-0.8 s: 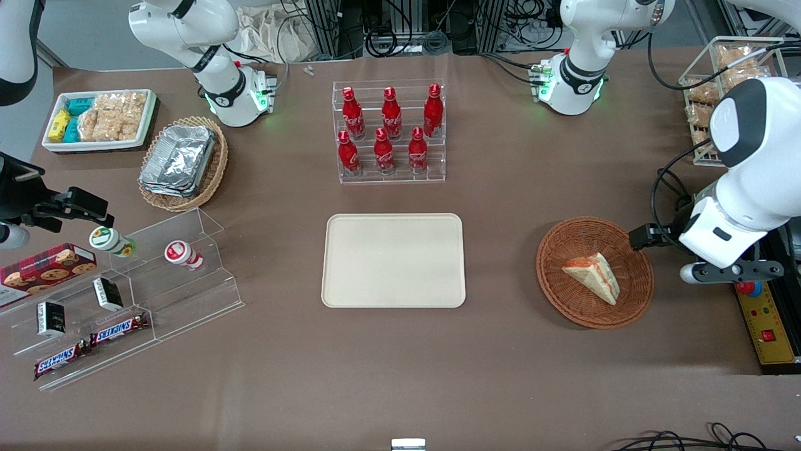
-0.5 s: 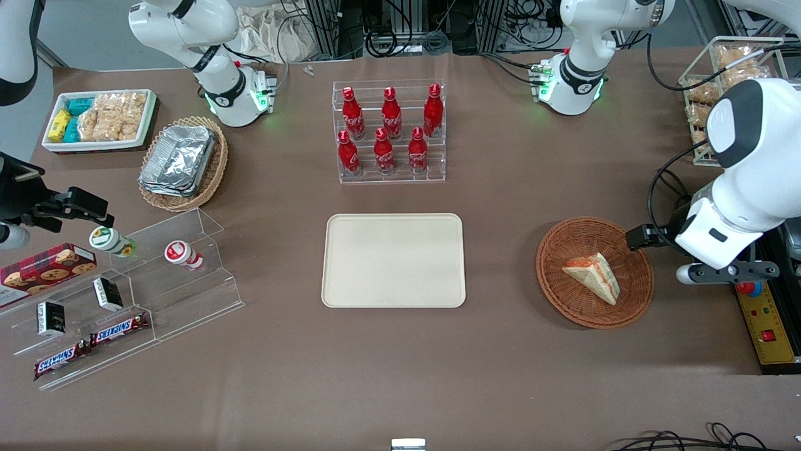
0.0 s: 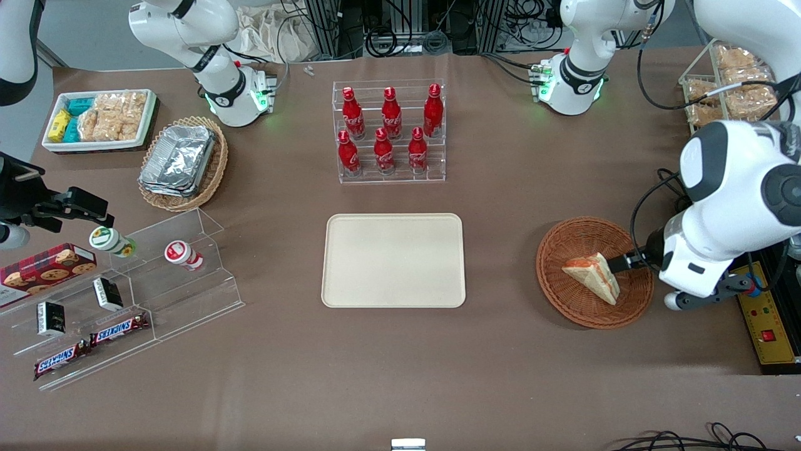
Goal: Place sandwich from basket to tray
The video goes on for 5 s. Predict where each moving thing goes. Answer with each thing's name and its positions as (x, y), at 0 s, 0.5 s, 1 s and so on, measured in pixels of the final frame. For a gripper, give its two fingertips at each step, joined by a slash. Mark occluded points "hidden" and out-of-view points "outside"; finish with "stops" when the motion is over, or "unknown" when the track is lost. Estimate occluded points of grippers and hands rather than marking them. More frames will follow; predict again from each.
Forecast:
triangular sandwich: (595, 276) (595, 276) (595, 276) (594, 276) (594, 278) (593, 280) (613, 271) (576, 254) hidden hidden hidden
gripper: (615, 274)/(654, 261) (600, 294)/(627, 270) (590, 291)/(615, 267) (587, 288)/(611, 263) (584, 291)/(604, 267) (589, 286)/(597, 276) (614, 276)/(619, 270) (585, 258)/(592, 252) (495, 259)/(503, 255) (446, 271)/(453, 270) (444, 259)/(451, 259)

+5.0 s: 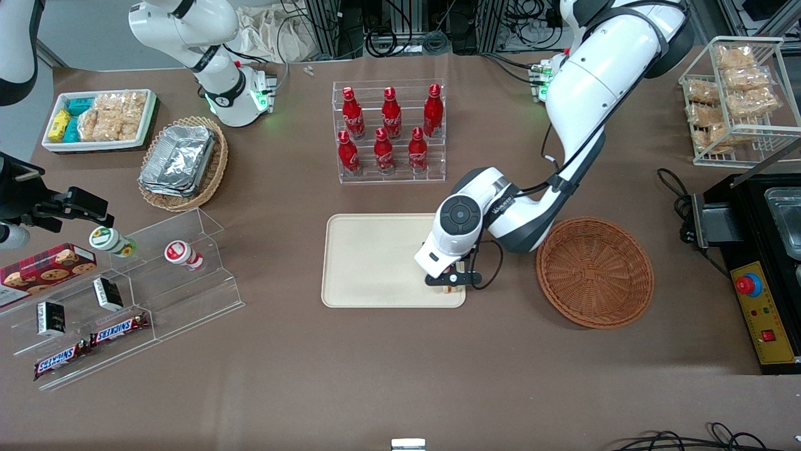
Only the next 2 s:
gripper: (443, 258)/(450, 258) (433, 253)/(452, 253) (446, 255)/(483, 250) (547, 250)/(589, 233) (621, 220)/(669, 211)

